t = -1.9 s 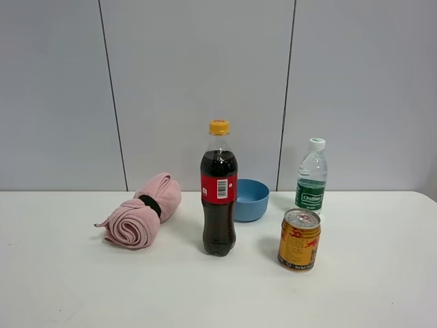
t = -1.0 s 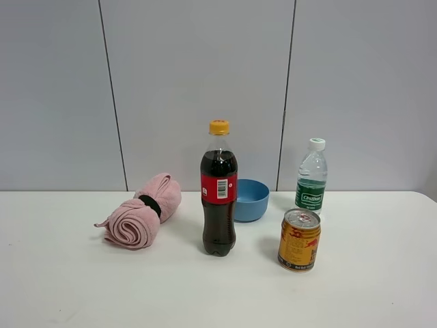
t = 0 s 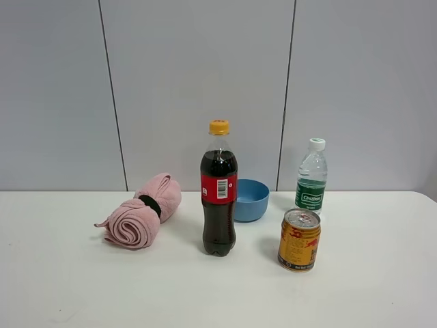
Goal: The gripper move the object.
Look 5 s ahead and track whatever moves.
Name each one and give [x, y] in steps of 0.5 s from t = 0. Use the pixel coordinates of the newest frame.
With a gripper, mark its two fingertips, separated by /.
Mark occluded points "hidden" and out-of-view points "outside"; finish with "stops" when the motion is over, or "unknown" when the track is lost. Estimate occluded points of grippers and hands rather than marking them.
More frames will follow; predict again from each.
gold Red Bull can: [299, 240] [299, 240] [299, 240] [299, 240] [299, 240] [299, 240] [299, 240] [299, 240] [301, 237] [318, 213] [262, 208]
black robot gripper: outside outside outside outside [321, 142]/[382, 137] [296, 187]/[352, 176] [275, 227]/[326, 211] [275, 240]/[321, 223] [281, 241]/[319, 223] [295, 216]/[336, 197] [236, 214]/[279, 191]

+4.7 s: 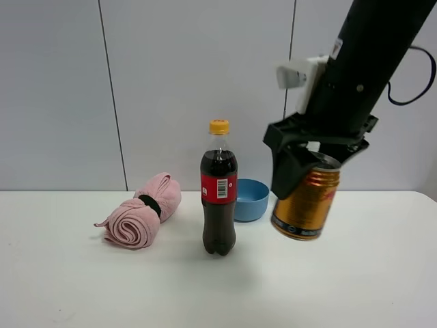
gold Red Bull can: [307, 196] [228, 217] [148, 239] [122, 259] [118, 269] [112, 273] stops
black robot gripper: [281, 199]/[325, 178] [202, 226]/[243, 202] [122, 253]/[162, 226] [97, 274]/[134, 245] [95, 284]/[130, 255] [90, 288]/[124, 259] [84, 284]/[125, 248] [34, 135]/[95, 106] [149, 75]/[196, 58] [307, 48]/[333, 42] [427, 27]/[436, 31]

